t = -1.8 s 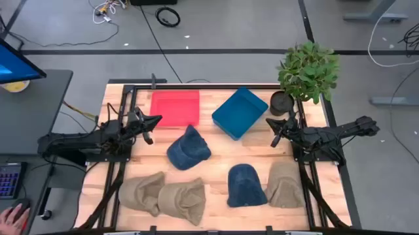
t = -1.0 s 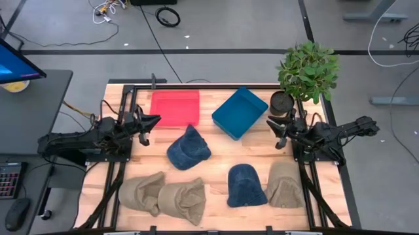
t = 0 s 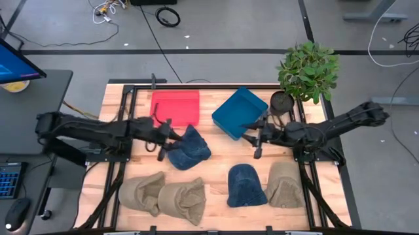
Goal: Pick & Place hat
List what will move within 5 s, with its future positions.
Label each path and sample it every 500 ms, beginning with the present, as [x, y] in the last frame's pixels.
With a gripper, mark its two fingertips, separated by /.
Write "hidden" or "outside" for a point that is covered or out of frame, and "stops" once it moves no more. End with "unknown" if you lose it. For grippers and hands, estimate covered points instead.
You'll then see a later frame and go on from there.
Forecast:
blue denim cap: [189, 149] [189, 149] [189, 149] [187, 145] [180, 127] [172, 105] [171, 100] [176, 104] [177, 107] stops
robot's left gripper: [186, 141]/[185, 147] [195, 152]/[194, 159] [194, 149]/[194, 156] [195, 150]/[195, 151] [185, 124]/[185, 124] [178, 102]/[178, 103] [178, 105]/[178, 105] [183, 115]/[182, 116] [182, 112]/[182, 115] [184, 111]/[183, 118] [185, 113]/[185, 119]

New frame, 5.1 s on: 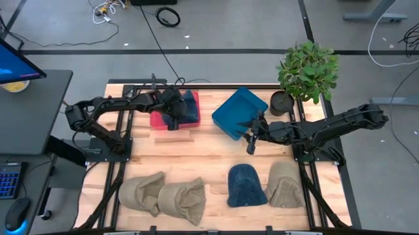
blue denim cap: [179, 109] [175, 110] [171, 111] stops
blue denim cap: [245, 187] [245, 187] [245, 187] [245, 187] [245, 187] [239, 183] [227, 177] [218, 152] [214, 138] [211, 128] [187, 108]
robot's left gripper: [185, 114]/[185, 117] [172, 117]/[172, 117] [173, 116]/[173, 119] [177, 107]/[178, 115] [187, 108]/[188, 116] [191, 122]/[192, 131] [200, 141]/[199, 151] [199, 141]/[200, 148] [199, 137]/[200, 142] [197, 136]/[197, 137] [176, 113]/[176, 113]
robot's right gripper: [235, 131]/[237, 124] [235, 131]/[237, 124] [234, 141]/[235, 134] [234, 164]/[232, 157] [245, 189]/[245, 182] [248, 180]/[249, 175] [229, 170]/[229, 170] [218, 149]/[218, 149] [214, 140]/[214, 140] [214, 137]/[212, 134] [222, 120]/[222, 115]

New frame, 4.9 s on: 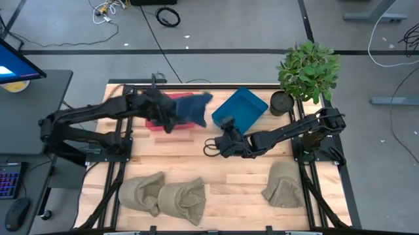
blue denim cap: [170, 112] [170, 112] [175, 111] [181, 111] stops
blue denim cap: [192, 109] [168, 104] [172, 105] [177, 107] stops
red plastic bin: [170, 112] [170, 112] [174, 111] stops
robot's left gripper: [180, 118]/[180, 118] [159, 112]/[159, 112] [169, 112]/[169, 112] [163, 117]/[165, 118] [155, 114]/[160, 115] [168, 100]/[170, 101] [177, 114]/[177, 114] [177, 113]/[177, 113] [177, 105]/[178, 107] [183, 106]/[185, 111] [186, 103]/[188, 108]
robot's right gripper: [221, 122]/[220, 116] [223, 121]/[222, 115] [222, 122]/[221, 116] [221, 124]/[220, 117] [221, 124]/[220, 117] [219, 126]/[218, 120] [215, 129]/[217, 121] [223, 144]/[224, 137] [253, 167]/[254, 158] [276, 189]/[278, 180] [288, 188]/[291, 179]

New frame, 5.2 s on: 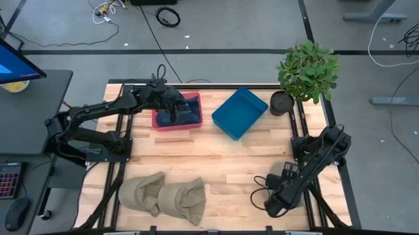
tan cap: [285, 186] [282, 181] [276, 178] [254, 135] [241, 107] [242, 109] [239, 110] stops
robot's left gripper: [186, 103]/[188, 108] [186, 103]/[188, 108] [187, 103]/[188, 107] [189, 106]/[190, 111] [191, 111]/[192, 116] [191, 112]/[192, 117] [191, 112]/[192, 117] [189, 114]/[191, 118] [190, 117]/[191, 121] stops
robot's right gripper: [287, 183]/[289, 175] [289, 175]/[289, 172] [271, 168]/[271, 168] [248, 117]/[249, 116] [249, 103]/[250, 103] [250, 107]/[251, 106] [243, 104]/[246, 101] [239, 105]/[244, 99] [235, 103]/[237, 98] [237, 100]/[240, 93] [240, 97]/[240, 96]

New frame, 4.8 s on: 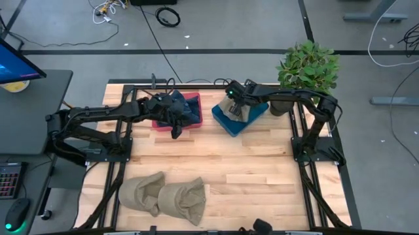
tan cap: [234, 106] [240, 111] stops
tan cap: [183, 200] [183, 200] [183, 200] [183, 200] [183, 200] [183, 200] [185, 200] [194, 189] [203, 179] [208, 173] [210, 171]
robot's left gripper: [191, 120]/[192, 124] [191, 120]/[192, 124] [191, 120]/[192, 124] [192, 128]/[193, 132] [189, 165]/[189, 169] [188, 183]/[189, 188] [189, 187]/[190, 190] [200, 182]/[200, 182] [210, 169]/[210, 170] [211, 164]/[211, 164] [213, 161]/[213, 162]
robot's right gripper: [238, 98]/[238, 97] [246, 101]/[246, 101] [245, 103]/[245, 103] [242, 107]/[245, 102] [223, 124]/[225, 117] [221, 126]/[222, 119] [218, 135]/[218, 128] [214, 167]/[209, 158] [212, 173]/[207, 161] [214, 173]/[211, 162] [216, 166]/[215, 160]

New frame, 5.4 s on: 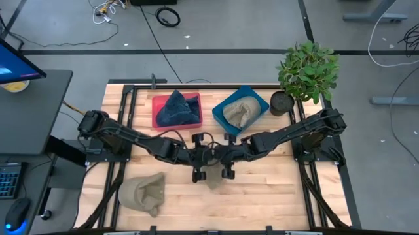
tan cap: [212, 169] [222, 146] [232, 123] [239, 106] [238, 110] stops
robot's left gripper: [214, 157]/[214, 158] [212, 137]/[213, 143] [206, 129]/[208, 135] [204, 129]/[206, 135] [204, 128]/[206, 133] [204, 128]/[206, 134] [200, 129]/[203, 134] [200, 129]/[203, 134] [200, 129]/[202, 134] [190, 142]/[192, 148] [162, 170]/[166, 177]
robot's right gripper: [218, 158]/[218, 157] [231, 143]/[231, 143] [255, 104]/[255, 104] [247, 110]/[247, 110] [246, 115]/[248, 115] [238, 119]/[245, 116] [244, 126]/[247, 124] [243, 120]/[243, 120] [241, 124]/[241, 124] [241, 123]/[241, 122] [236, 124]/[237, 121]

